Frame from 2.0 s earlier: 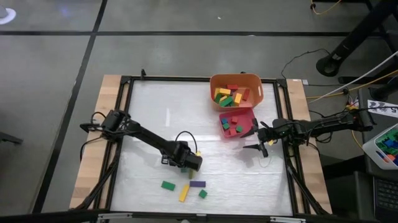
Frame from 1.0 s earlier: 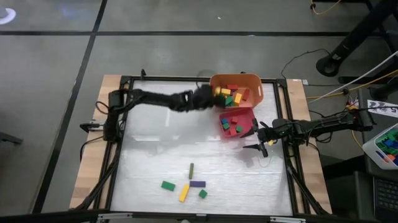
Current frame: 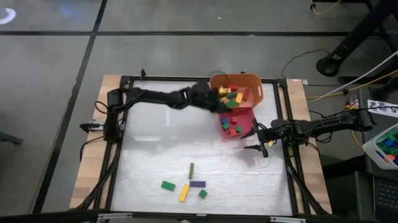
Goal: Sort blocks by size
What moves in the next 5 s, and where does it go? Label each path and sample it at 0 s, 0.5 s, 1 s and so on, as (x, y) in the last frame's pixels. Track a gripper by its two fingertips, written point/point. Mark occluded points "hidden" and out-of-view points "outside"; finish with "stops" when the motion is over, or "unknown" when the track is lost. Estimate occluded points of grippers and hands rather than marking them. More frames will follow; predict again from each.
long olive green block: (192, 171) (192, 171) hidden hidden hidden hidden (192, 169) (193, 168) (212, 146) (232, 119) (233, 107)
robot's left gripper: (230, 110)/(233, 111) (215, 166)/(218, 167) (193, 190)/(196, 190) (192, 185)/(198, 186) (192, 176)/(199, 178) (189, 179)/(196, 179) (190, 166)/(197, 167) (189, 165)/(196, 166) (217, 154)/(218, 154) (231, 96)/(232, 96) (228, 88)/(231, 90)

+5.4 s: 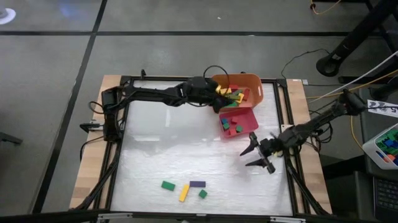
small green cube: (203, 194) (203, 194) (203, 194) (203, 194) (202, 193) (202, 193) (205, 188) (207, 183) (210, 178) hidden hidden
robot's left gripper: (230, 99)/(232, 102) (215, 129)/(218, 134) (204, 146)/(207, 152) (197, 166)/(200, 172) (191, 175)/(194, 181) stops
robot's right gripper: (246, 164)/(241, 155) (227, 186)/(222, 177) (218, 200)/(210, 193) (210, 199)/(202, 193) (205, 197)/(197, 191) (205, 194)/(198, 187) (205, 194)/(200, 189) (205, 194)/(200, 190) (211, 181)/(207, 176) (229, 133)/(227, 128) (237, 117)/(236, 111)

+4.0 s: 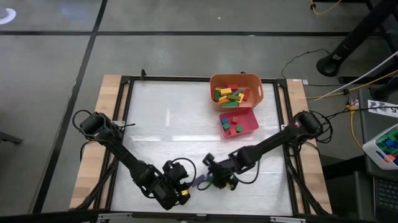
small green cube: (210, 178) hidden hidden hidden hidden hidden hidden hidden hidden (234, 121) (234, 121)
robot's left gripper: (189, 176)/(193, 182) (189, 176)/(193, 182) (189, 176)/(193, 182) (182, 190)/(184, 198) (173, 185)/(173, 193) (171, 183)/(171, 191) (173, 180)/(172, 187) (173, 183)/(171, 190) (173, 182)/(171, 189) (175, 182)/(175, 187) (187, 170)/(188, 175)
robot's right gripper: (211, 181)/(207, 176) (229, 133)/(227, 128) (237, 117)/(236, 111) (238, 116)/(237, 110) (236, 112)/(237, 107) (235, 114)/(236, 109) (235, 115)/(236, 106) (236, 116)/(237, 106) (239, 115)/(241, 104) (240, 129)/(241, 119) (241, 148)/(236, 139)

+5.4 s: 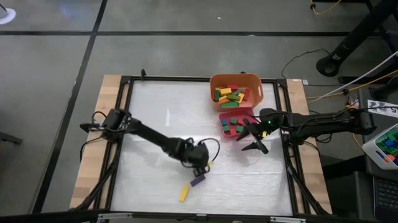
long purple block: (198, 180) (198, 180) (198, 180) (198, 180) (198, 180) (198, 180) hidden hidden hidden (225, 146) hidden
robot's left gripper: (200, 156)/(202, 160) (219, 134)/(221, 138) (229, 97)/(231, 100) (223, 85)/(228, 90) (222, 121)/(225, 128) (206, 156)/(210, 165) (203, 174)/(206, 184) (202, 172)/(204, 182) (206, 170)/(207, 174) (227, 144)/(229, 147) (235, 116)/(237, 119)
robot's right gripper: (241, 150)/(236, 141) (242, 150)/(237, 141) (242, 150)/(236, 141) (245, 150)/(239, 140) (247, 152)/(241, 142) (244, 140)/(241, 130) (242, 136)/(241, 126) (242, 137)/(241, 127) (242, 137)/(241, 127) (245, 135)/(243, 124) (244, 133)/(244, 122)

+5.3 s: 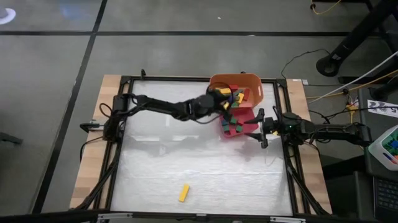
long yellow block: (184, 193) (184, 193) (184, 193) (184, 193) (184, 193) hidden hidden (184, 193) (188, 188) (211, 161) (223, 147)
robot's left gripper: (232, 97)/(235, 100) (226, 85)/(229, 88) (224, 84)/(227, 87) (225, 88)/(230, 93) (199, 155)/(204, 162) (182, 188)/(190, 192) (182, 188)/(190, 191) (182, 187)/(190, 190) (184, 190)/(187, 191) (207, 171)/(210, 173) (234, 109)/(236, 111)

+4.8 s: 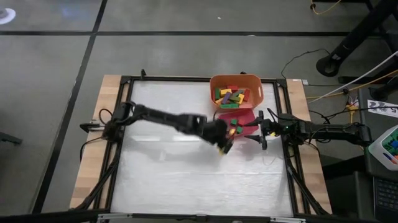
long yellow block: (223, 147) hidden (231, 98) stops
robot's left gripper: (225, 144)/(227, 146) (231, 86)/(234, 87) (226, 82)/(232, 85) (225, 89)/(229, 96) (210, 112)/(213, 121) (174, 113)/(179, 122) (163, 112)/(169, 121) (157, 107)/(163, 115) (162, 116)/(166, 123) (164, 125)/(163, 132) (154, 125)/(151, 134)

